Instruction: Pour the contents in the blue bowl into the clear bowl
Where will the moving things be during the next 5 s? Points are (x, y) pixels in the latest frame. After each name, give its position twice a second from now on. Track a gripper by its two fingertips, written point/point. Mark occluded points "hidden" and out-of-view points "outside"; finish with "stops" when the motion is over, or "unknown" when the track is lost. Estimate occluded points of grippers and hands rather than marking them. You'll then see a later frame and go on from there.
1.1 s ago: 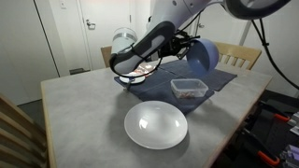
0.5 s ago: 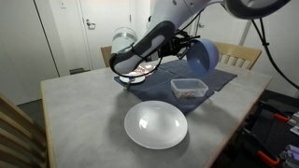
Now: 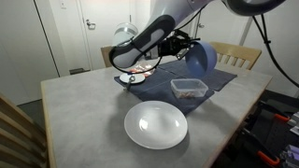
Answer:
blue bowl: (201, 59) (196, 64) (196, 52) (197, 50) (205, 58) (205, 64) (198, 62) (195, 63) (196, 68) (198, 71) (202, 74)
gripper: (200, 41)/(200, 42) (201, 51)/(201, 52) (206, 39)/(205, 40) (210, 42)/(209, 43) (218, 54)/(217, 55) (220, 70)/(219, 70) (207, 67)/(206, 67) (206, 73)/(205, 73) (208, 78)/(208, 77) (213, 80)/(209, 78) (229, 78)/(215, 76)

